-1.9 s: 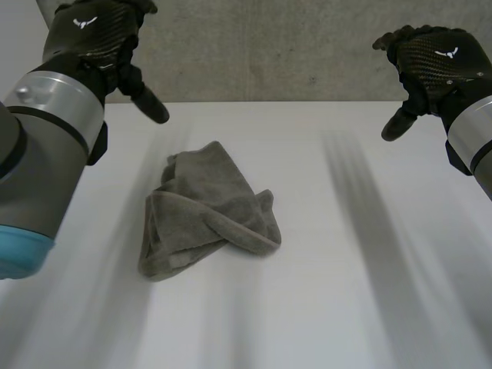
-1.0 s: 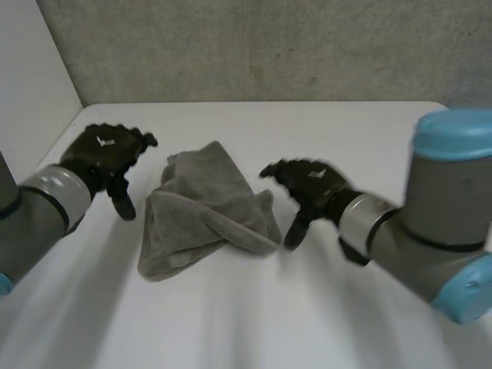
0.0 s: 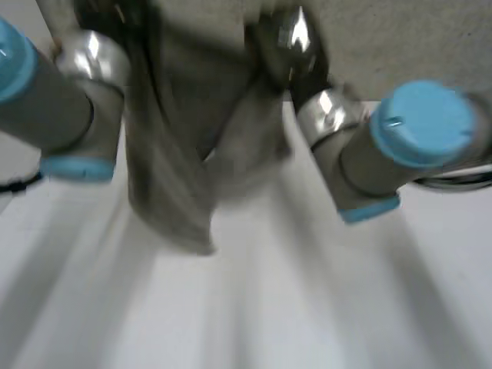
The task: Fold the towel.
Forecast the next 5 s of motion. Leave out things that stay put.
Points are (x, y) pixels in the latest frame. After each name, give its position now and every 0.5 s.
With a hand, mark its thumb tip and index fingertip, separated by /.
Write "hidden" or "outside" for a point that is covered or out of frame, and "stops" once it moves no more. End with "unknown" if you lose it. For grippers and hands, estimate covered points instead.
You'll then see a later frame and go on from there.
gray towel: (198, 127) (246, 175) (265, 201) (273, 208) (281, 215) (281, 215) (282, 215) (284, 212) (284, 209) (283, 211) (283, 212)
left robot hand: (138, 42)/(152, 23) (168, 181)/(188, 156) (177, 251)/(201, 215) (195, 244)/(229, 203) (213, 237)/(258, 190) (216, 236)/(253, 201) (219, 235)/(249, 211) (201, 223)/(227, 201) (165, 216)/(187, 184) (153, 233)/(173, 197) (154, 235)/(173, 199)
right robot hand: (273, 83)/(251, 50) (281, 160)/(252, 123) (318, 237)/(288, 180) (340, 244)/(313, 187) (361, 252)/(339, 194) (360, 255)/(338, 196) (360, 257)/(337, 199) (362, 251)/(339, 192) (381, 250)/(354, 188) (400, 269)/(368, 209) (388, 273)/(364, 224)

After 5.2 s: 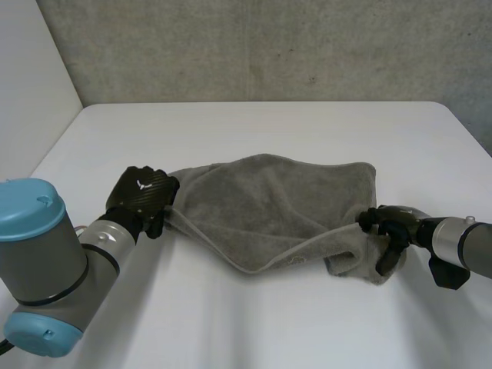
gray towel: (282, 213) (277, 220) (280, 221) (285, 205) (277, 188) (261, 110) (253, 82) (256, 180) (273, 194) (272, 204) (268, 203)
left robot hand: (154, 235)/(173, 199) (154, 235)/(173, 199) (155, 236)/(174, 201) (129, 195)/(147, 163) (99, 146)/(115, 117) outside outside (122, 216)/(135, 184) (97, 217)/(113, 181) (145, 190)/(157, 164) (139, 199)/(149, 151)
right robot hand: (381, 271)/(362, 228) (370, 259)/(351, 229) (370, 268)/(341, 229) (391, 202)/(374, 181) (424, 119)/(407, 101) outside outside (383, 208)/(357, 179) (429, 173)/(403, 143) (382, 168)/(360, 141) (387, 179)/(363, 130)

